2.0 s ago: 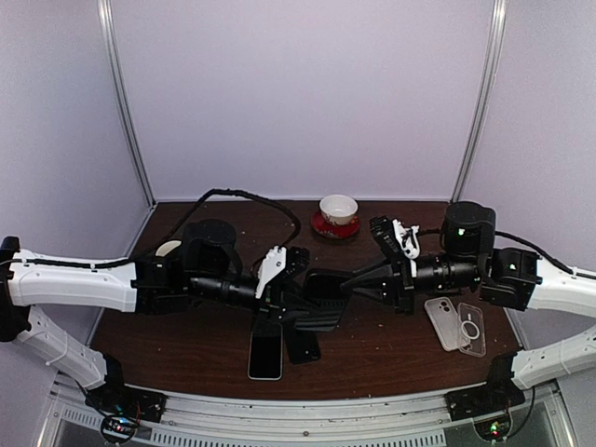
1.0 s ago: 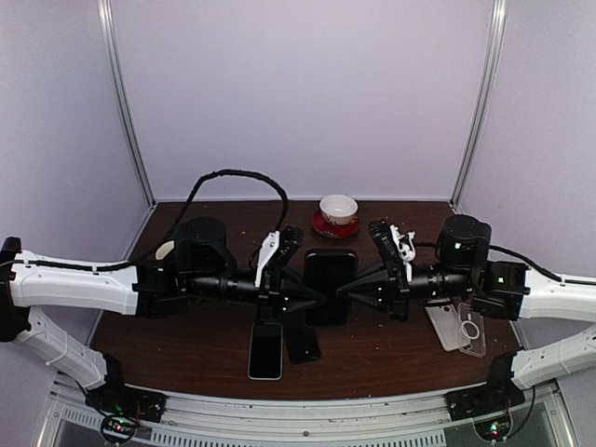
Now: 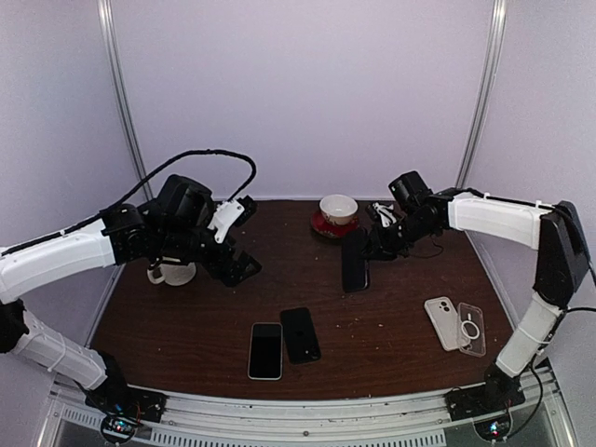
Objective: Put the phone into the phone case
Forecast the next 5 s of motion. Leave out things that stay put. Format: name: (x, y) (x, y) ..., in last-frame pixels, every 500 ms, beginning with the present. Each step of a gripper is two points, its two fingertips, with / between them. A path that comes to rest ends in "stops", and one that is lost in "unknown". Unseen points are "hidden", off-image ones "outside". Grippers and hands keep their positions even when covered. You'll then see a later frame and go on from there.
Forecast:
phone in black case: (355, 260) (352, 276) (355, 284) (356, 285) (356, 285) (356, 285) (356, 285) (356, 285) (356, 285) (356, 285) hidden
white phone case: (446, 323) (446, 323) (446, 323) (446, 323) (446, 323) (446, 323) (446, 323) (439, 321) (430, 306) (419, 287) (385, 306)
clear phone case with ring: (471, 330) (471, 330) (471, 330) (471, 330) (471, 330) (471, 330) (471, 330) (465, 331) (457, 324) (450, 319) (441, 323)
left gripper: (240, 244)/(261, 268) (235, 251)/(255, 274) (230, 245)/(252, 272) stops
right gripper: (360, 251)/(363, 256) (355, 266)/(360, 272) (365, 272)/(371, 278) (359, 286)/(365, 290) (357, 289)/(362, 292) (361, 282)/(368, 286) (411, 305)/(424, 306) (422, 319)/(435, 318) (415, 306)/(425, 303) (404, 293)/(414, 290) (374, 312)/(382, 309)

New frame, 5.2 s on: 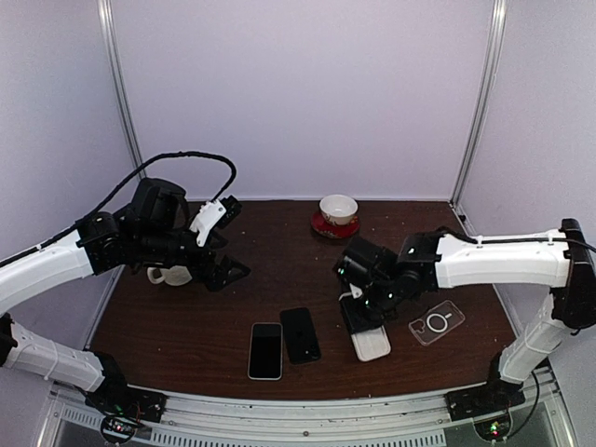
black phone: (300, 335) (300, 335) (300, 335) (300, 336) (298, 337) (301, 335) (302, 330) (303, 331) (304, 337) (308, 338) (309, 327)
white phone case: (364, 327) (369, 353) stops
left gripper: (228, 242)/(250, 270) (228, 242)/(251, 271) (228, 242)/(251, 271) (228, 244)/(250, 272) (229, 246)/(251, 275) (229, 246)/(251, 275) (229, 246)/(251, 275) (238, 264)/(253, 291) (276, 329)/(267, 347) (301, 337)/(298, 347) (319, 328)/(319, 334)
right gripper: (352, 332)/(359, 328) (351, 352)/(361, 351) (312, 334)/(326, 335) (283, 358)/(315, 356) (279, 359)/(312, 357) (303, 359)/(320, 353) (311, 353)/(325, 349) (312, 354)/(327, 349) (313, 362)/(328, 355) (314, 363)/(330, 356) (330, 335)/(343, 332)

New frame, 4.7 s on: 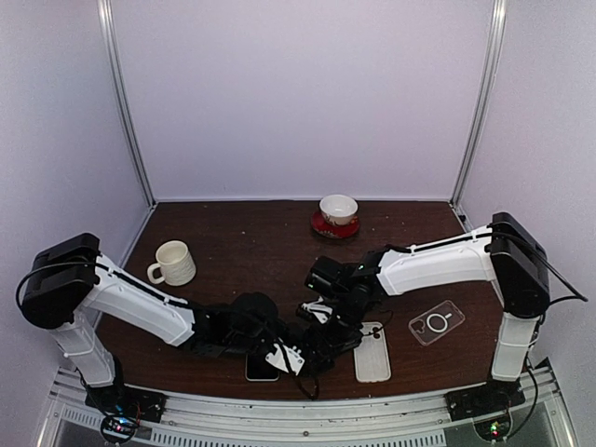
black phone: (309, 339) (309, 317) (310, 293) (330, 251) (343, 256) (382, 297) (406, 340) (380, 348) (356, 345) (334, 306) (307, 239)
white phone case: (371, 352) (371, 352) (371, 352) (371, 352) (371, 352) (371, 352) (371, 352) (354, 353) (329, 353) (319, 353) (319, 353)
left gripper: (313, 340)/(313, 346) (324, 317)/(323, 323) (335, 293)/(333, 298) (326, 258)/(323, 263) (317, 253)/(326, 268) (294, 284)/(310, 300) (282, 325)/(292, 332) (277, 331)/(285, 339) (276, 340)/(282, 348) (278, 319)/(285, 339) (280, 272)/(287, 314)
right gripper: (315, 363)/(331, 357) (343, 311)/(354, 311) (370, 260)/(374, 267) (351, 238)/(341, 257) (347, 252)/(350, 257) (381, 290)/(386, 291) (400, 331)/(408, 330) (375, 336)/(383, 335) (351, 334)/(360, 332) (332, 298)/(339, 298) (312, 237)/(316, 241)

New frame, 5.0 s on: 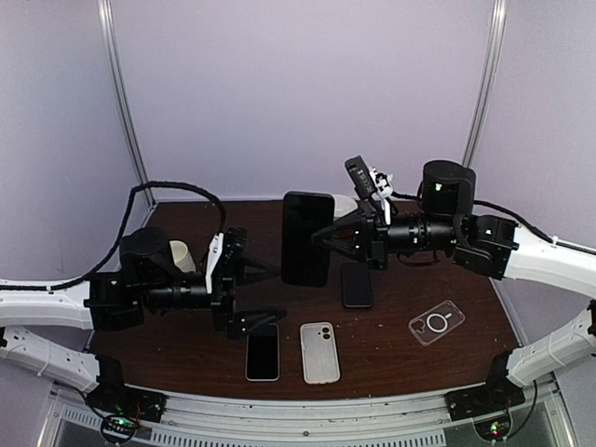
black phone: (307, 239) (299, 248) (298, 248) (296, 245) (295, 247) (296, 250) (298, 253) (319, 295) (318, 336) (319, 348) (321, 351)
left gripper: (280, 272)/(287, 314) (284, 272)/(288, 289) (290, 280)/(286, 285) (287, 273)/(283, 278) (285, 275)/(282, 281) (285, 276)/(283, 282) (286, 277)/(284, 284) (268, 293)/(280, 316) (254, 320)/(264, 341) (243, 338)/(251, 352) (248, 351)/(253, 359)
right gripper: (312, 237)/(316, 241) (304, 247)/(307, 251) (297, 248)/(302, 256) (279, 244)/(287, 261) (267, 236)/(277, 261) (266, 238)/(277, 264) (269, 243)/(279, 268) (299, 283)/(307, 308) (300, 326)/(314, 344) (298, 344)/(314, 356) (299, 351)/(315, 359)

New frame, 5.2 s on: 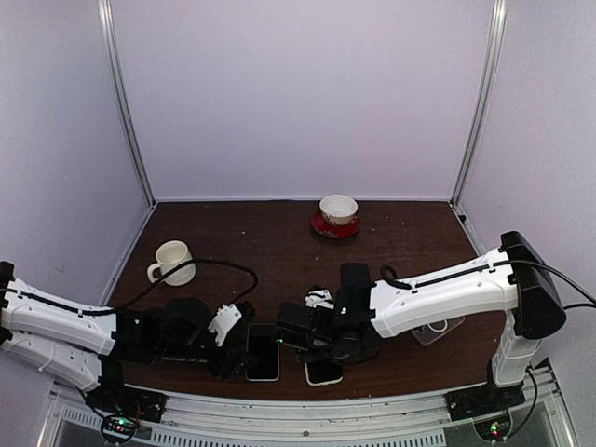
left gripper: (252, 355)/(255, 361) (259, 356)/(261, 362) (263, 359)/(264, 364) (263, 359)/(264, 364) (263, 358)/(264, 363) (285, 336)/(288, 342) (298, 331)/(300, 335) (304, 331)/(305, 337) (305, 333)/(306, 339) (299, 326)/(300, 332) (264, 316)/(265, 322)
right gripper: (299, 354)/(314, 359) (297, 355)/(308, 357) (296, 355)/(304, 357) (295, 354)/(303, 356) (293, 357)/(300, 359) (316, 339)/(323, 339) (336, 331)/(342, 334) (336, 333)/(342, 337) (337, 339)/(343, 341) (329, 348)/(335, 348) (301, 364)/(308, 363)

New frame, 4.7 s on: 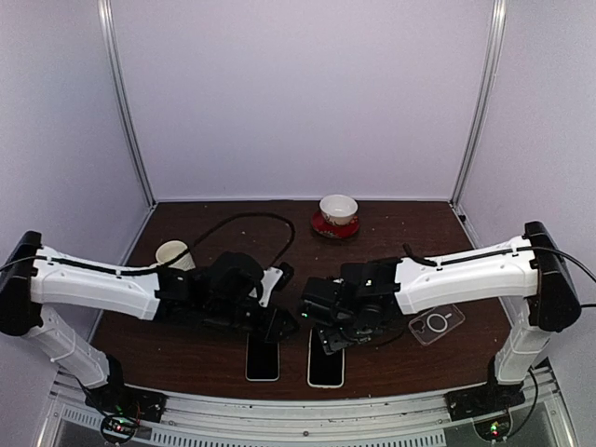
black phone: (326, 356) (328, 356) (340, 359) (334, 357) (323, 348) (297, 287) (298, 280) (294, 346) (296, 359) stops
white phone case: (326, 357) (328, 357) (340, 359) (334, 358) (323, 349) (296, 287) (297, 280) (294, 345) (296, 358) stops
left gripper: (296, 323)/(298, 329) (249, 313)/(250, 320) (249, 315)/(250, 321) (257, 314)/(258, 320) (269, 308)/(270, 314) (274, 271)/(277, 286) (286, 270)/(284, 276) (284, 333)/(280, 338) (284, 346)/(280, 350) stops
right gripper: (326, 352)/(332, 351) (294, 372)/(304, 368) (322, 384)/(351, 370) (321, 378)/(352, 364) (315, 369)/(343, 358) (297, 315)/(310, 326) (295, 312)/(309, 323) (320, 332)/(330, 340) (316, 331)/(307, 351) (313, 337)/(306, 347) (317, 328)/(306, 353)

